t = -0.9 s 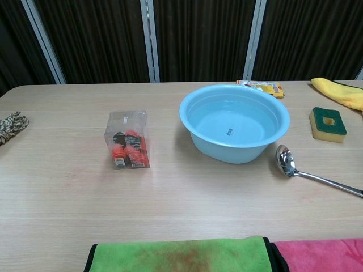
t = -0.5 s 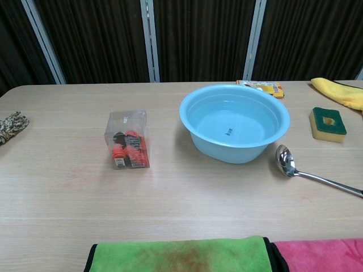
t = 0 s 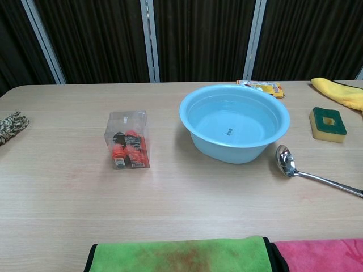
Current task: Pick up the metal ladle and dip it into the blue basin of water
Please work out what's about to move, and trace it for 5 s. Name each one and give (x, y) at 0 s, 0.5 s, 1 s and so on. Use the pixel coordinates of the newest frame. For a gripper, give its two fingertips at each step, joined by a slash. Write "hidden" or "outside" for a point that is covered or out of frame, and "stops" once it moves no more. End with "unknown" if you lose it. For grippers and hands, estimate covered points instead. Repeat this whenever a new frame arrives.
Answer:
metal ladle: (328, 180) (328, 180) (328, 180) (328, 180) (328, 180) (328, 180) (328, 180) (328, 180) (335, 189) (340, 188) (350, 184)
robot gripper with orange fingertips: outside outside (351, 168)/(362, 193) (340, 175)/(357, 198) (336, 172)/(352, 193) (333, 173)/(348, 193) (332, 176)/(348, 195) (336, 181)/(344, 193) (341, 186)/(345, 192) (351, 180)/(354, 186) (361, 172)/(362, 177)

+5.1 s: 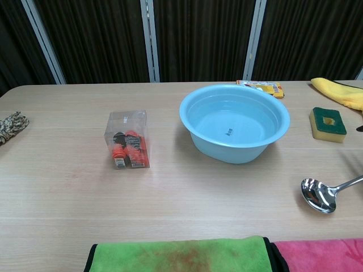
metal ladle: (353, 183) (361, 169) (362, 151) (359, 124) (343, 101) (311, 99) (292, 101) (278, 115) (272, 125) (271, 125) (272, 115)
robot gripper with orange fingertips: (362, 170)/(362, 175) outside outside outside (362, 79)/(362, 84) (326, 87)/(330, 92) (302, 93)/(306, 98) (288, 109)/(292, 114) (282, 119)/(286, 124) (283, 117)/(287, 122) (286, 105)/(290, 110)

